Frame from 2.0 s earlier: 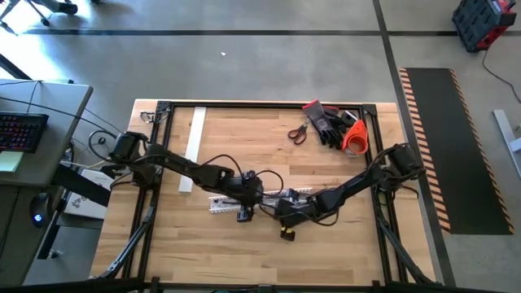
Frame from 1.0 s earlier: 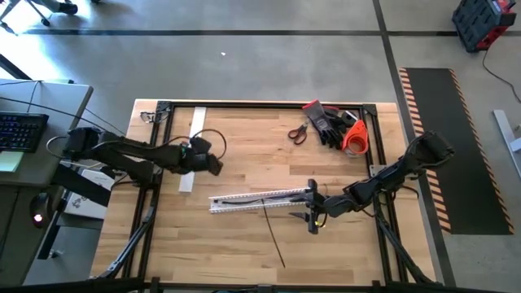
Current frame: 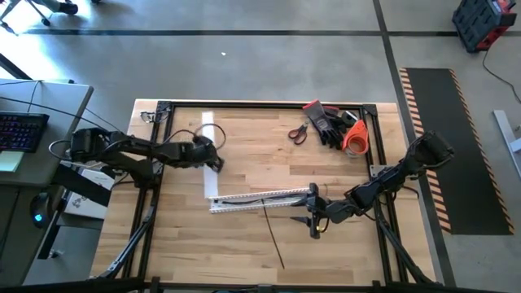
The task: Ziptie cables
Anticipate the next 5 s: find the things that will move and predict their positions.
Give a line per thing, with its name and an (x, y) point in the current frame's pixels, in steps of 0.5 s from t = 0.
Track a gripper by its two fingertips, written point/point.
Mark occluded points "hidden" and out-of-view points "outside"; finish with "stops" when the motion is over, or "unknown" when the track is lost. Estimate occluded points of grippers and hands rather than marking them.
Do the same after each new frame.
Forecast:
white duct cover strip: (209, 155) (231, 183) (232, 185) (232, 186) (233, 185) (232, 184) (232, 185) (236, 180) (248, 172) (260, 174) (260, 174)
robot's left gripper: (207, 157)/(212, 159) (233, 167)/(236, 173) (230, 171)/(233, 177) (227, 191)/(231, 197) (223, 190)/(227, 195) (222, 187)/(227, 192) (212, 181)/(217, 184) (213, 181)/(214, 182) (213, 186)/(213, 186) stops
robot's right gripper: (290, 217)/(290, 206) (289, 215)/(290, 204) (275, 207)/(276, 196) (253, 202)/(253, 186) (247, 196)/(246, 182) (248, 187)/(247, 173) (240, 184)/(238, 171) (235, 190)/(232, 179) (250, 177)/(249, 169) (263, 173)/(262, 164) (251, 182)/(248, 170)

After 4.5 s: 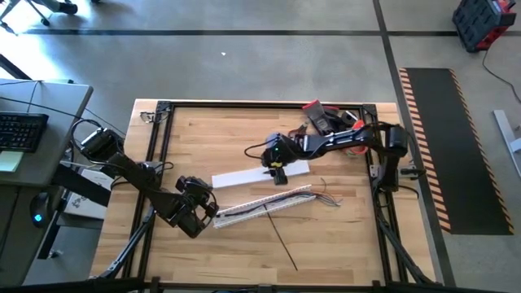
white duct cover strip: (260, 174) (260, 174) (260, 174) (260, 174) (263, 174) (262, 185) (262, 201) (263, 207) stops
robot's left gripper: (212, 188)/(213, 188) (213, 187)/(213, 187) (213, 187)/(213, 187) (215, 186)/(216, 186) (223, 188)/(223, 188) (221, 197)/(222, 197) (220, 199)/(220, 199) (220, 199)/(220, 200) (220, 199)/(220, 200) (214, 204)/(214, 204) (214, 213)/(214, 213)
robot's right gripper: (263, 173)/(262, 164) (251, 182)/(248, 170) (249, 185)/(245, 170) (252, 183)/(249, 174) (251, 178)/(250, 168) (249, 188)/(246, 177) (254, 210)/(250, 199) (254, 213)/(250, 202) (254, 213)/(250, 202) (246, 218)/(242, 206) (247, 214)/(243, 203)

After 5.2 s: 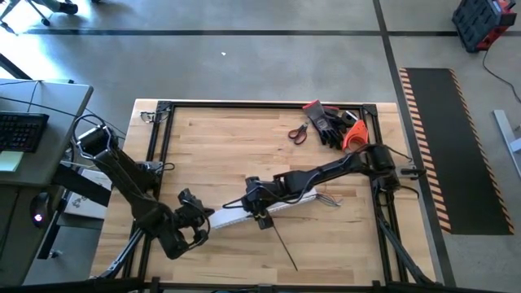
robot's left gripper: (215, 212)/(215, 212) (219, 215)/(219, 215) (222, 217)/(222, 217) (222, 219)/(222, 219) (222, 218)/(222, 218) (222, 219)/(222, 219) (222, 219)/(222, 219) (222, 219)/(222, 219) (226, 220)/(226, 220) stops
robot's right gripper: (247, 215)/(244, 203) (248, 215)/(245, 204) (248, 215)/(245, 204) (249, 215)/(246, 204) (250, 210)/(250, 210) (252, 206)/(250, 201) (267, 206)/(260, 191) (271, 203)/(267, 193) (274, 205)/(270, 194) (275, 208)/(270, 198) (271, 210)/(268, 200)

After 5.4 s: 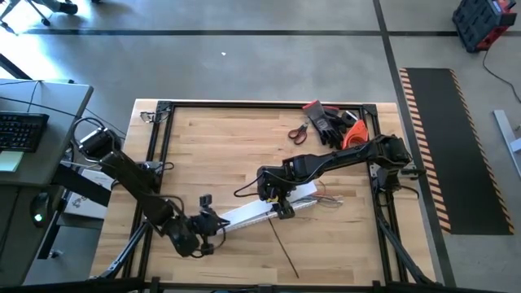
robot's left gripper: (230, 222)/(230, 222) (230, 242)/(230, 242) (219, 230)/(219, 230) (221, 224)/(221, 224) (207, 233)/(207, 233) (208, 225)/(208, 225) (210, 216)/(210, 216) (209, 215)/(209, 215) (212, 216)/(212, 216) (215, 219)/(215, 219) (215, 219)/(215, 219)

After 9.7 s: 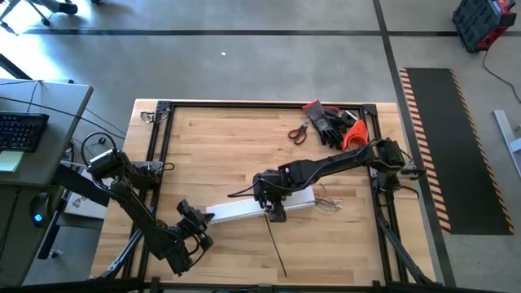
robot's left gripper: (214, 215)/(214, 215) (213, 213)/(213, 213) (215, 212)/(215, 212) (215, 210)/(215, 210) (215, 211)/(215, 211) (228, 211)/(228, 211) (230, 210)/(230, 210) (232, 215)/(232, 215) (243, 205)/(243, 205) stops

